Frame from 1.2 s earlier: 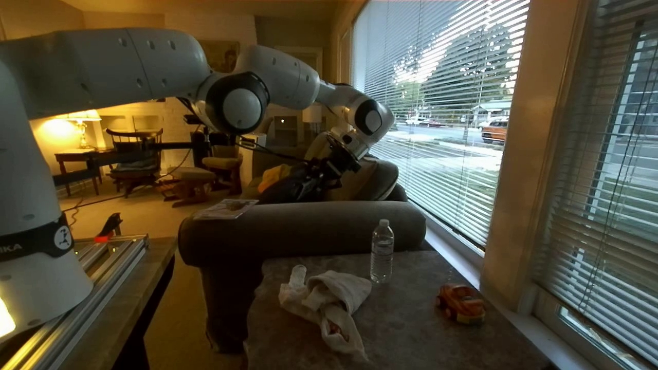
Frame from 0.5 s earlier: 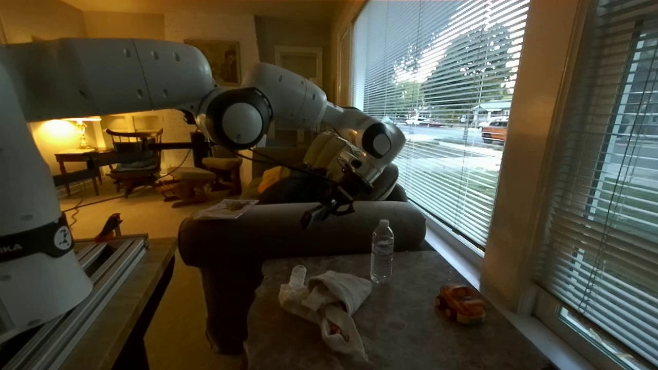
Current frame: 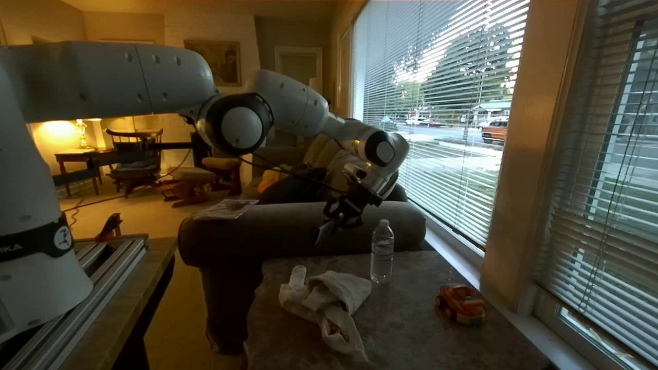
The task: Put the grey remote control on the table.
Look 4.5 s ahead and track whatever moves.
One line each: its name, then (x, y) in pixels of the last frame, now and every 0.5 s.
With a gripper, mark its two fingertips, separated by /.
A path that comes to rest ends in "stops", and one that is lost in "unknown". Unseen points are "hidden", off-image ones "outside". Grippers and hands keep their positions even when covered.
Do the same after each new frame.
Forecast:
grey remote control: (323, 233) (326, 240) (333, 244) (344, 253) (345, 253) (347, 260) (349, 271) (352, 282) stops
gripper: (328, 232)/(332, 235) (329, 241)/(333, 244) (336, 246)/(340, 248) (350, 255)/(354, 257) (349, 255)/(354, 257) (349, 255)/(354, 257) (349, 255)/(354, 258) (344, 252)/(359, 259) (344, 251)/(360, 259) (338, 233)/(364, 244)

